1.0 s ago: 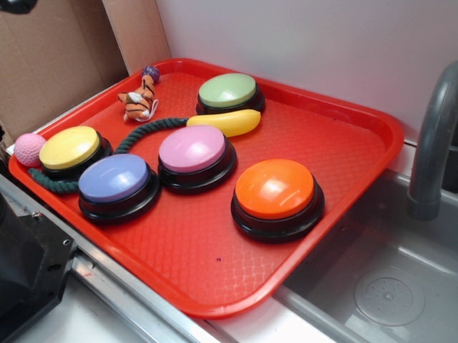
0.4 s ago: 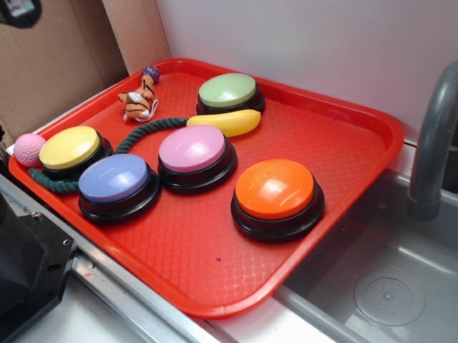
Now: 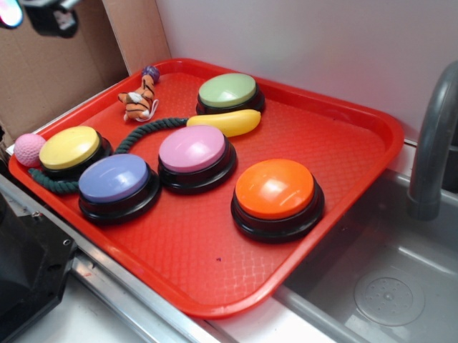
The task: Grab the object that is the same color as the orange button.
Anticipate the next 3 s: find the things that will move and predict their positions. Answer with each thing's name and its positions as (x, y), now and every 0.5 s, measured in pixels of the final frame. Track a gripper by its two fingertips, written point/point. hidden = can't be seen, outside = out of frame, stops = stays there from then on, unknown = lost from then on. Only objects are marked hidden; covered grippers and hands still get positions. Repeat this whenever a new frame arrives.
orange plush tiger: (139, 101) (139, 101) (139, 101) (139, 101) (132, 102) (113, 78) (108, 47)
robot's right gripper: (21, 31)/(66, 38) (61, 68)/(111, 68) (97, 101)/(143, 99) (121, 113)/(162, 109) (123, 115)/(151, 114) (108, 89)/(136, 90) (107, 55)/(134, 57)

